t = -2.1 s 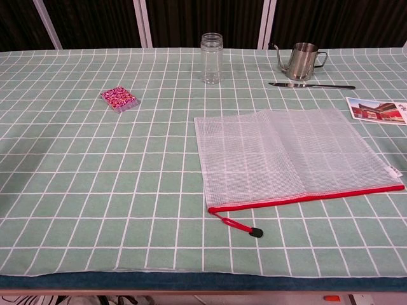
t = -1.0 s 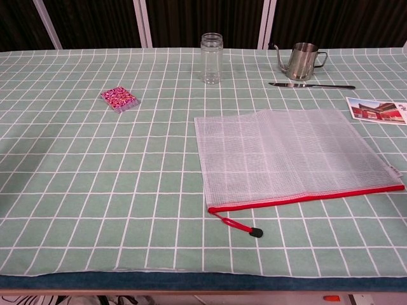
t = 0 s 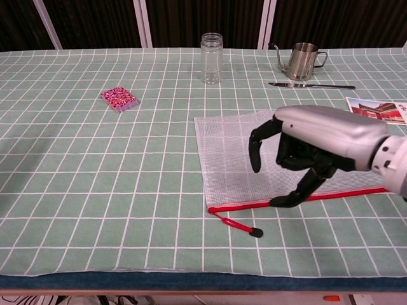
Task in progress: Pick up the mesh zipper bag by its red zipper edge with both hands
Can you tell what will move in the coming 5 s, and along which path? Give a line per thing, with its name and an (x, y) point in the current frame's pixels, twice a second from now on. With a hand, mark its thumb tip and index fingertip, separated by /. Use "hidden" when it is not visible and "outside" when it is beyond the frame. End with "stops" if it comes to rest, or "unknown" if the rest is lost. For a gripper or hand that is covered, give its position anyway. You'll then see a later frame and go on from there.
white mesh bag with red zipper: (287, 157) (287, 157) (287, 157) (287, 157) (288, 157) (289, 157) (289, 156) (304, 140) (290, 123) (283, 125) (282, 126)
left robot hand: outside outside outside outside outside outside outside outside (33, 64)/(52, 6) (147, 51)/(172, 19) (183, 72)/(199, 56)
right robot hand: (270, 203)/(257, 172) (236, 220)/(231, 198) (231, 229)/(228, 210) (234, 230)/(233, 214) (238, 228)/(239, 219) (240, 222)/(241, 217) (232, 197)/(233, 192) (236, 97)/(236, 93) (219, 24)/(221, 19) (211, 20)/(214, 15) (209, 25)/(211, 19)

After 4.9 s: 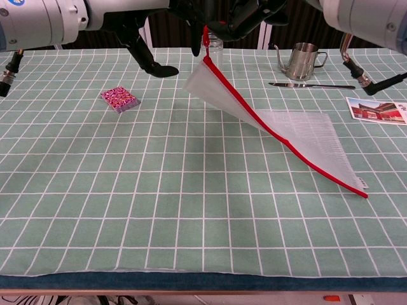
white mesh bag with red zipper: (282, 126) (282, 126) (282, 126) (279, 122) (272, 111) (260, 95) (244, 77) (230, 55) (214, 45) (212, 49) (213, 67)
left robot hand: (179, 71)/(196, 55) (201, 74)/(214, 58) (212, 67)/(218, 64) (211, 55)/(215, 52) (213, 35)/(216, 33) (215, 23)/(218, 22) outside outside outside outside (100, 10)/(99, 2)
right robot hand: (208, 25)/(210, 20) (211, 24)/(214, 18) (213, 25)/(216, 20) (222, 27)/(225, 21) (235, 33)/(238, 27) (245, 42)/(248, 35) (256, 49)/(259, 42) (299, 36)/(303, 30) (348, 16)/(352, 11) (367, 7)/(370, 2) (372, 24)/(388, 6)

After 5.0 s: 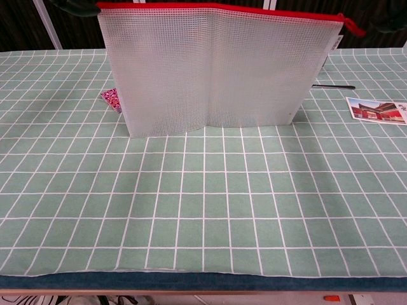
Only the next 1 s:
white mesh bag with red zipper: (213, 67) (222, 163) (222, 163)
left robot hand: (100, 10)/(99, 2) (64, 29)/(71, 0) outside
right robot hand: (372, 24)/(388, 6) (381, 53)/(404, 16) outside

